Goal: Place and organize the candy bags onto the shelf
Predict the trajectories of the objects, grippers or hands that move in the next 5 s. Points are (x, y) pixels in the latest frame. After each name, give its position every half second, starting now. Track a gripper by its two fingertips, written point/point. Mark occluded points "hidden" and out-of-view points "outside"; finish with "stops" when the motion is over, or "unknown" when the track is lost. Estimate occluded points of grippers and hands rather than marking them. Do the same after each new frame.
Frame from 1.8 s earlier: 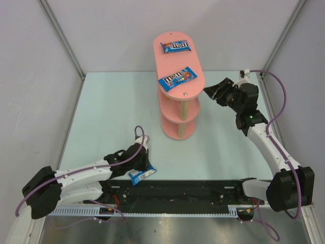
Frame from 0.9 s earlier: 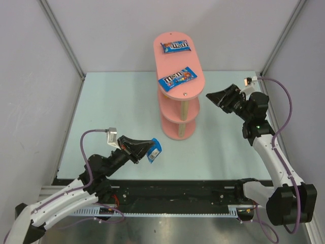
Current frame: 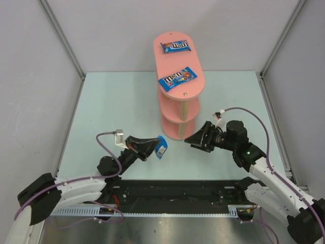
blue M&M's candy bag: (161, 147) (167, 143) (170, 140) (169, 139) (169, 140) (171, 141) (179, 130) (180, 129) (178, 134) (176, 137) (176, 141)
robot's left gripper: (160, 138)/(160, 138) (168, 135)/(168, 135) (169, 132)/(169, 132) (167, 128)/(167, 128) (169, 130)/(169, 130) (170, 132)/(170, 132) (166, 131)/(171, 137) (160, 137)/(172, 150) (161, 143)/(175, 158) (164, 143)/(175, 156) (169, 146)/(176, 156)
robot's right gripper: (185, 140)/(191, 144) (172, 153)/(179, 152) (173, 147)/(181, 144) (168, 152)/(175, 147) (168, 145)/(174, 140) (171, 139)/(176, 136) (182, 128)/(182, 128) (184, 122)/(184, 122) (182, 127)/(182, 127) (180, 130)/(180, 130) (179, 134)/(179, 134)

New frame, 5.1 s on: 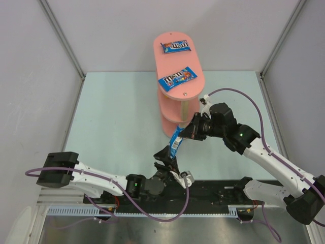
blue M&M's candy bag: (176, 141) (176, 143) (175, 139) (174, 140) (175, 147) (178, 152) (179, 151) (179, 150) (180, 150) (180, 147) (183, 138)
robot's left gripper: (169, 146)/(176, 156) (172, 148)/(174, 152) (174, 149)/(174, 149) (168, 152)/(168, 152) (172, 164)/(172, 164) (171, 160)/(171, 160) (171, 158)/(171, 158) (172, 157)/(172, 157) (173, 156)/(173, 156) (173, 151)/(172, 156) (158, 141)/(162, 150)
robot's right gripper: (179, 135)/(179, 135) (178, 136)/(178, 136) (177, 134)/(185, 135) (189, 126)/(199, 124) (191, 129)/(199, 123) (189, 137)/(195, 132) (187, 144)/(190, 139) (182, 147)/(183, 141) (179, 149)/(180, 144) (180, 146)/(180, 146) (186, 135)/(186, 135)

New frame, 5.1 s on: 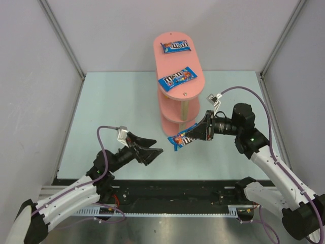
blue M&M's candy bag: (183, 137) (186, 90) (184, 48) (183, 52) (182, 56) (179, 57) (182, 57) (181, 57) stops
robot's left gripper: (156, 141)/(162, 149) (153, 144)/(162, 150) (154, 145)/(163, 151) stops
robot's right gripper: (186, 134)/(186, 133) (187, 86)/(187, 85) (188, 43)/(188, 43) (185, 50)/(185, 51) (182, 54)/(182, 54) (180, 54)/(181, 55) (183, 51)/(187, 54) (178, 54)/(183, 56) (181, 53)/(188, 55) (200, 49)/(208, 52) (187, 71)/(194, 71)

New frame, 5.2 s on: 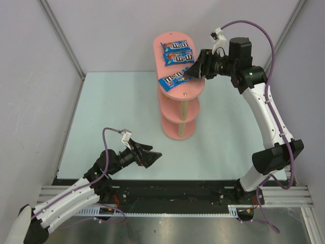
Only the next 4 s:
blue M&M's candy bag: (177, 79) (176, 78) (182, 76) (185, 74) (185, 71) stops
robot's left gripper: (153, 147)/(161, 153) (152, 147)/(161, 153) (152, 147)/(161, 153) (152, 147)/(161, 153) (152, 147)/(160, 153) (152, 147)/(160, 153) (151, 147)/(160, 152) (144, 147)/(156, 150) (133, 145)/(146, 144)
robot's right gripper: (185, 73)/(192, 72) (189, 74)/(190, 74) (198, 72)/(198, 72) (199, 70)/(199, 70) (199, 68)/(199, 68) (199, 67)/(199, 67) (196, 66)/(202, 68) (221, 66)/(232, 72) (242, 70)/(255, 82)

